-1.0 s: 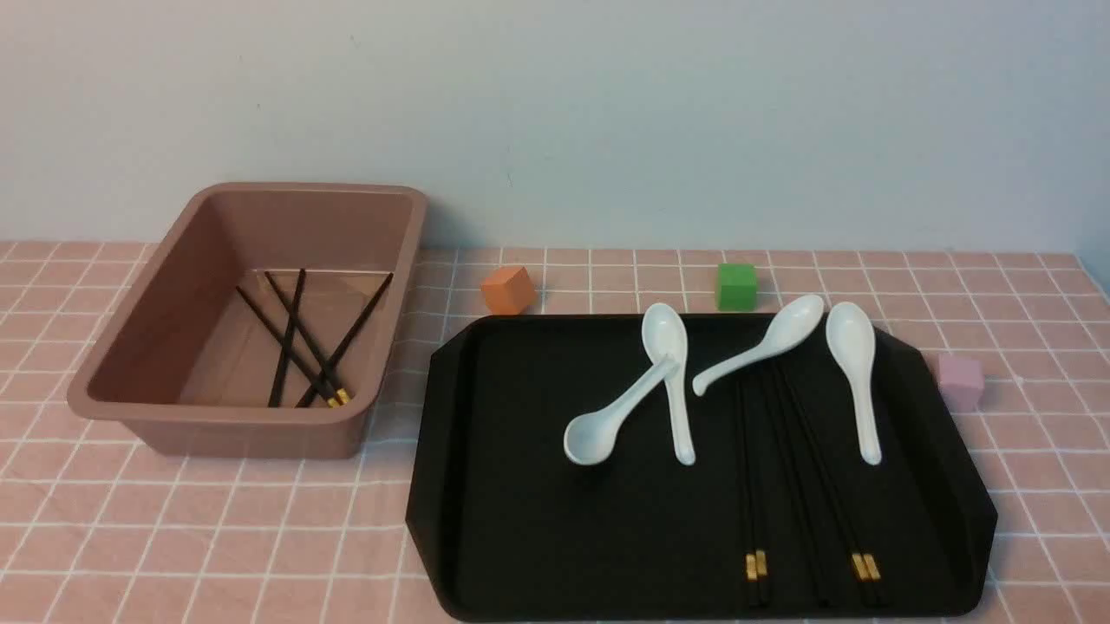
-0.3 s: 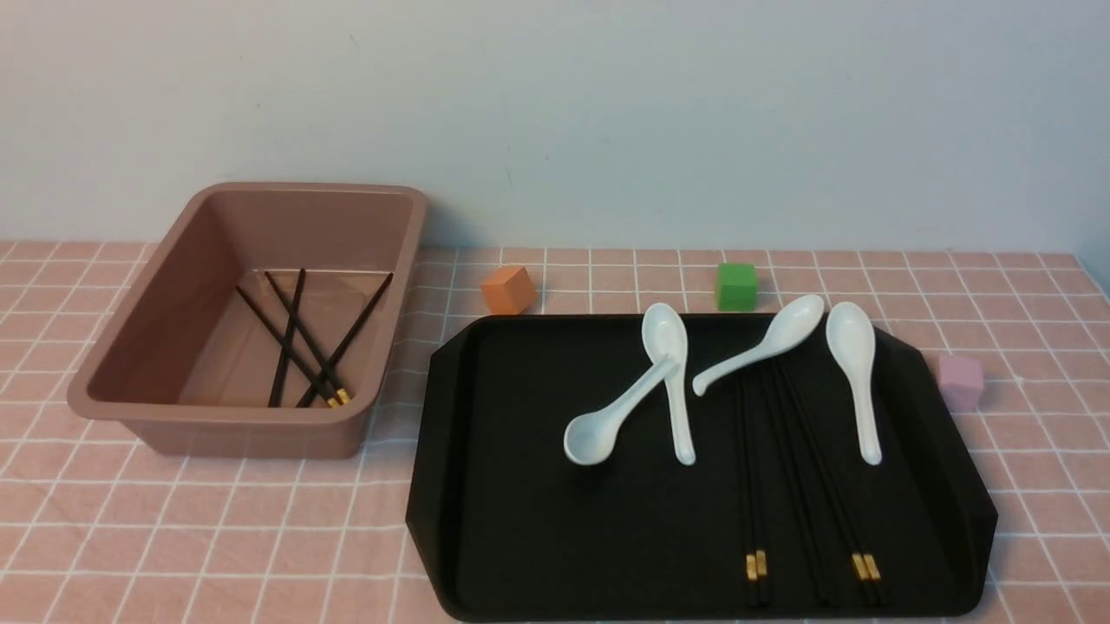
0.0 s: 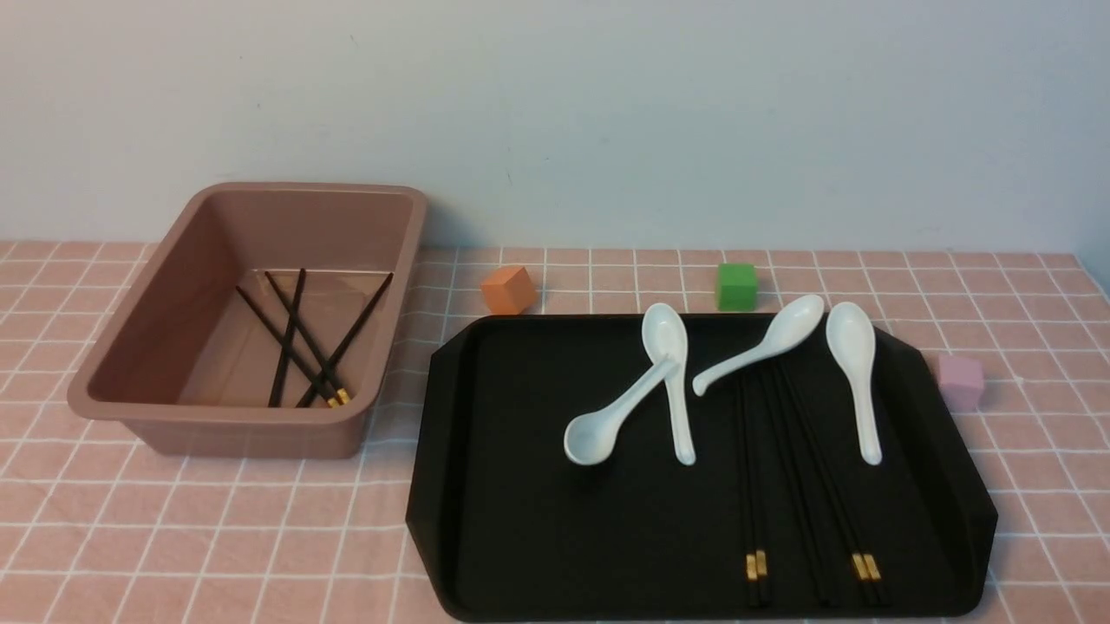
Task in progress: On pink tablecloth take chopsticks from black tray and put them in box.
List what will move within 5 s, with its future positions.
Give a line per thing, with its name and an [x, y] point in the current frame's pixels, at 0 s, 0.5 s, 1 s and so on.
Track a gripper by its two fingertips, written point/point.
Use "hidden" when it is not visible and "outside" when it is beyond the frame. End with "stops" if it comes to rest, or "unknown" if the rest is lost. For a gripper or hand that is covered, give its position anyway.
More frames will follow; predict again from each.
pair of black chopsticks with gold bands: [824, 478] [824, 478] [824, 478] [824, 478] [824, 478] [824, 478] [828, 478] [846, 464] [876, 429] [673, 302] [362, 220]
robot's right gripper: outside outside outside [962, 555]/[992, 553] [851, 523]/[889, 518] [826, 523]/[865, 520] [829, 529]/[863, 526] [841, 528]/[861, 526] [894, 478]/[916, 476] [666, 354]/[687, 350] [344, 261]/[365, 261]

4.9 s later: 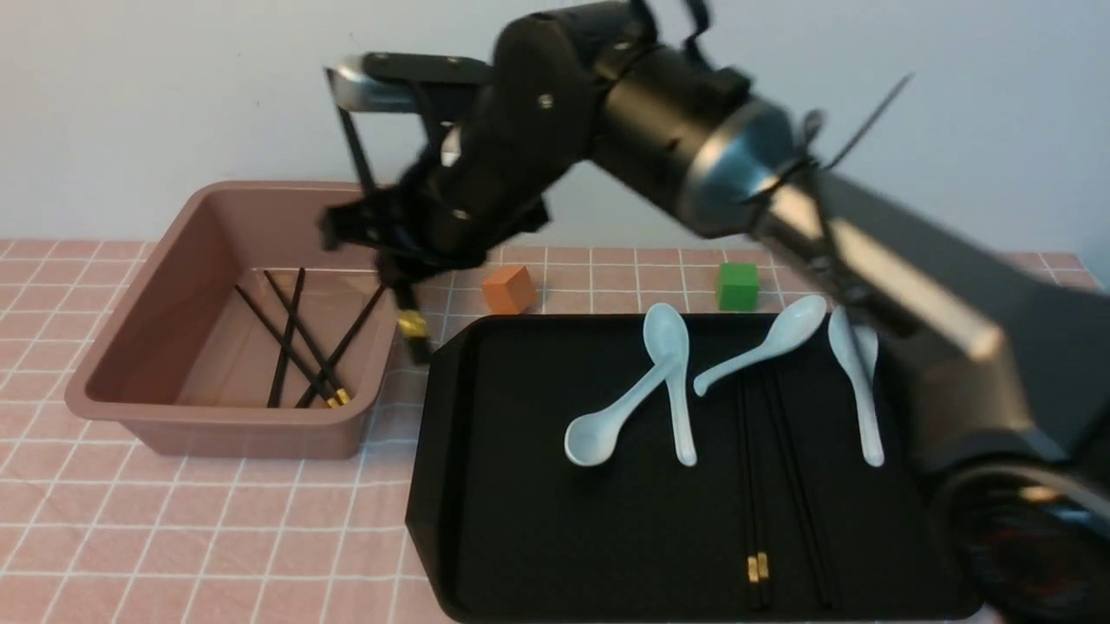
pair of black chopsticks with gold bands: [375, 217] [314, 236] [302, 348] [292, 342] [283, 336] stops
robot's right gripper: [385, 272]/[406, 270] [306, 282]/[324, 284] [289, 280]/[336, 285] [394, 132]/[401, 131] outside outside outside outside outside stops

